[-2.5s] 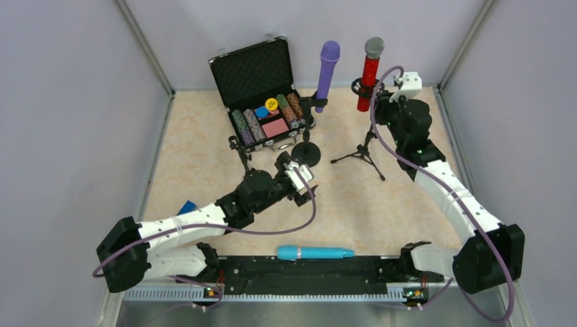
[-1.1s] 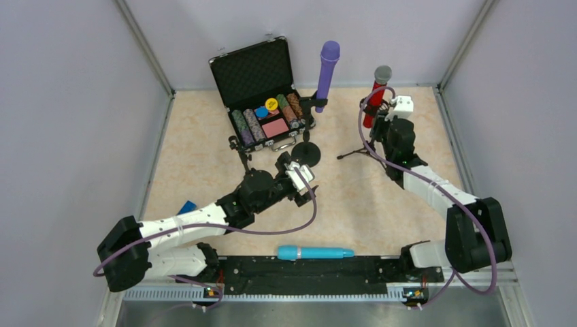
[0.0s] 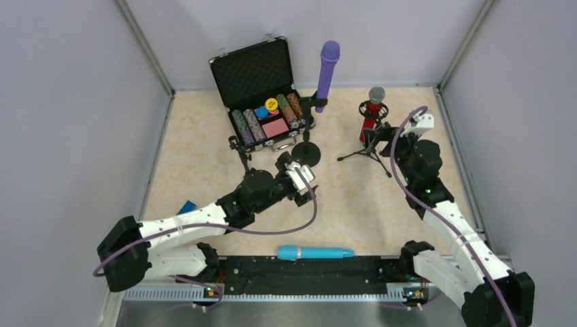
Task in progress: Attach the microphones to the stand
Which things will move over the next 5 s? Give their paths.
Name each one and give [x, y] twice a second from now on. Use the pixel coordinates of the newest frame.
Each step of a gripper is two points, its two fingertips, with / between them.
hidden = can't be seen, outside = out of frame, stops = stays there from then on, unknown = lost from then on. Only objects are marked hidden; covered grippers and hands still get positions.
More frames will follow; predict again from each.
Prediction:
black tripod stand with clip: [248, 169] [248, 169] [248, 169] [248, 169] [248, 169] [248, 169] [252, 169] [267, 165] [287, 164] [310, 175] [307, 181]
robot's left gripper: [301, 160]/[317, 185] [305, 140]/[325, 164] [260, 120]/[286, 132] [226, 135]/[253, 135] [232, 150]/[254, 145] [242, 147]/[252, 146] [248, 146]/[257, 148] [261, 141]/[269, 147] [283, 144]/[289, 153] [313, 155]/[316, 166] [316, 162]/[319, 172]
robot's right gripper: [365, 129]/[391, 129] [358, 159]/[380, 156] [352, 169]/[372, 167] [350, 176]/[368, 174] [349, 176]/[368, 174] [349, 178]/[367, 176] [349, 178]/[367, 176] [349, 179]/[367, 176] [348, 182]/[366, 180] stops

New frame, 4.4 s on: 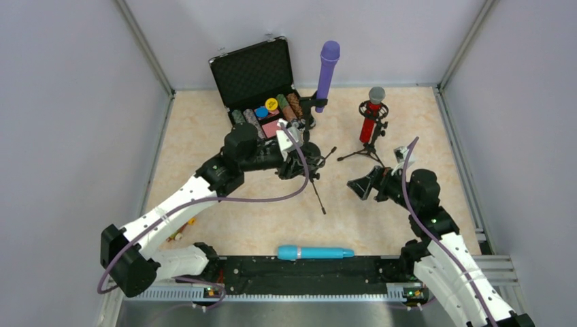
robot's left gripper: [311, 154]/[315, 165] [316, 162]/[319, 171] [316, 166]/[320, 175] [314, 159]/[319, 167] [312, 150]/[325, 170] [318, 136]/[332, 156] [302, 123]/[320, 142] [257, 167]/[280, 168] [244, 196]/[263, 188] [253, 194]/[269, 188] [253, 196]/[269, 190]
robot's right gripper: [349, 182]/[367, 180] [349, 183]/[367, 182] [349, 184]/[367, 183] [349, 184]/[368, 182] [349, 184]/[368, 183] [349, 184]/[368, 183] [349, 186]/[368, 184] [348, 190]/[366, 188] [340, 206]/[357, 206] [331, 214]/[346, 211] [318, 228]/[327, 218]

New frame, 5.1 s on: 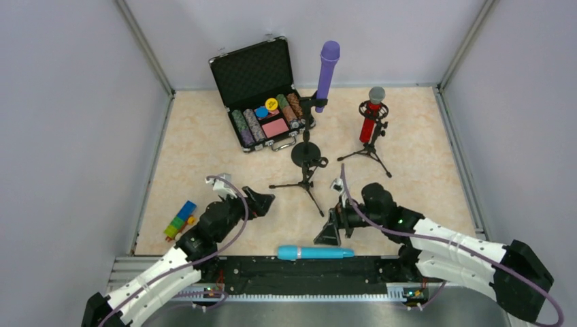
light blue microphone: [315, 253] [315, 253] [315, 253] [314, 252] [312, 250] [310, 248] [305, 237] [304, 235] [303, 237] [308, 234] [309, 218]
robot's left gripper: [256, 199]/[273, 196] [257, 206]/[277, 202] [251, 207]/[271, 201] [244, 205]/[265, 200] [229, 181]/[253, 178] [228, 184]/[252, 181] [223, 187]/[248, 183] [220, 186]/[246, 184] [225, 187]/[251, 187] [238, 174]/[264, 177] [264, 158]/[287, 163]
robot's right gripper: [314, 241]/[322, 228] [305, 247]/[315, 226] [295, 263]/[302, 235] [296, 262]/[302, 237] [295, 255]/[297, 242] [290, 246]/[293, 236] [282, 240]/[292, 218] [292, 238]/[300, 219] [289, 235]/[292, 228] [295, 233]/[298, 225] [299, 218]/[304, 210]

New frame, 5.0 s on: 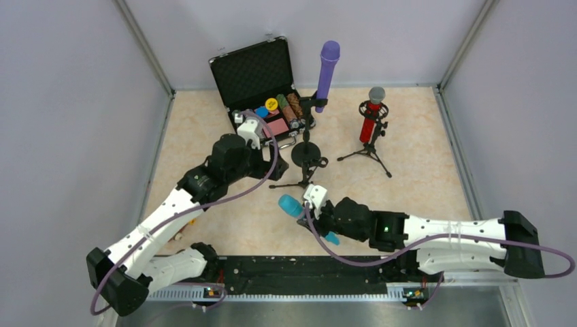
light blue microphone: [308, 219] [314, 215] [312, 209] [310, 196] [329, 175] [332, 156] [328, 140] [317, 139] [317, 140] [318, 141] [321, 145]
robot's left gripper: [263, 160]/[287, 165] [278, 131]/[298, 134] [289, 118]/[307, 121] [289, 125]/[306, 133] [284, 119]/[301, 134] [289, 131]/[305, 151] [298, 138]/[310, 161] [316, 151]/[321, 174] [318, 158]/[321, 166] [318, 162]/[320, 170] [320, 167]/[322, 176]
robot's right gripper: [299, 219]/[303, 210] [305, 214]/[310, 206] [304, 206]/[308, 199] [302, 193]/[306, 186] [322, 170]/[329, 164] [320, 155]/[327, 150] [320, 133]/[327, 128] [310, 132]/[316, 126] [310, 132]/[316, 126] [312, 139]/[329, 121] [305, 146]/[313, 131]

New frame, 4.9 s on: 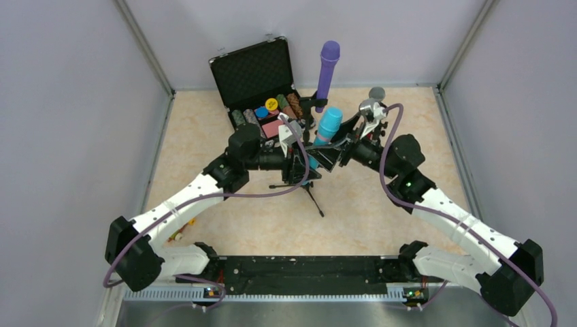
light blue microphone: [321, 145] [323, 148] [323, 148] [325, 147] [338, 144] [348, 139] [345, 136] [341, 131] [339, 131] [338, 133] [336, 136]
robot's left gripper: [320, 167]/[322, 175] [321, 169]/[323, 177] [321, 169]/[323, 177] [321, 165]/[324, 184] [310, 150]/[321, 170] [288, 141]/[307, 152] [283, 139]/[304, 149] stops
robot's right gripper: [305, 147]/[315, 131] [307, 143]/[311, 135] [310, 147]/[314, 140] [313, 145]/[317, 140] [327, 141]/[333, 136] [337, 136]/[344, 131] [332, 132]/[340, 128] [330, 125]/[339, 121] [329, 126]/[337, 122] [325, 131]/[334, 127] [325, 134]/[333, 129]

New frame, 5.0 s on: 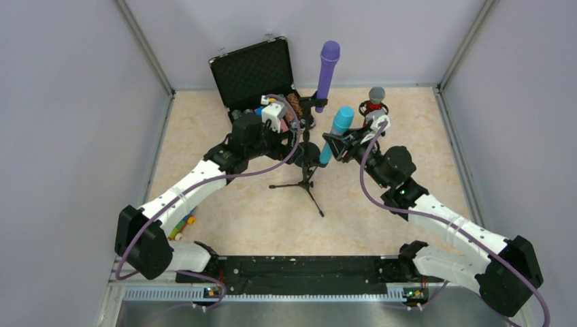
robot's left gripper: [282, 141]/[303, 150] [282, 141]/[303, 150] [283, 142]/[303, 151] [284, 142]/[304, 152] [284, 142]/[304, 152] [284, 142]/[304, 152] [285, 142]/[304, 152] [286, 142]/[305, 153] [290, 138]/[308, 151] [301, 144]/[316, 164] [304, 152]/[317, 169]
robot's right gripper: [325, 133]/[333, 129] [324, 134]/[332, 130] [322, 134]/[330, 129] [321, 135]/[329, 131] [319, 134]/[327, 129] [321, 135]/[328, 131] [321, 137]/[329, 133] [313, 162]/[328, 151] [322, 170]/[341, 155] [324, 175]/[343, 162] [329, 174]/[349, 163]

